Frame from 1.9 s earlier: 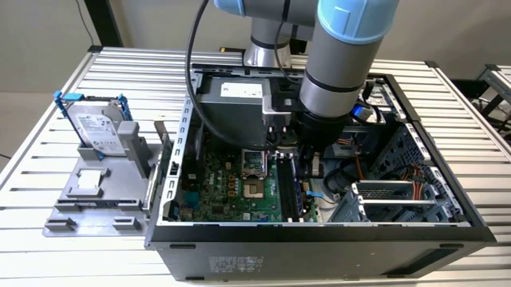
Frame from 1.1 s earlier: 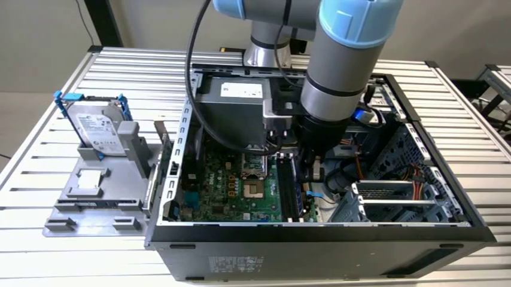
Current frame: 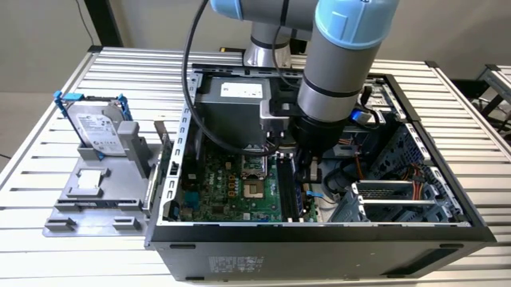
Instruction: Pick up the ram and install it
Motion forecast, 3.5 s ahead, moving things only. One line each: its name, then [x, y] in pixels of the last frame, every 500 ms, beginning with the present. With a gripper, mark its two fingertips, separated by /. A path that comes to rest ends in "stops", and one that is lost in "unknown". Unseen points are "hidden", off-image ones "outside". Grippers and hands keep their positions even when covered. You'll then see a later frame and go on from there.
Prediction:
gripper: [299, 181]/[299, 181] [298, 183]/[298, 183] [298, 184]/[298, 184] [300, 178]/[300, 178] [302, 171]/[302, 171] [305, 164]/[305, 164] [308, 156]/[308, 156] [309, 153]/[309, 153]

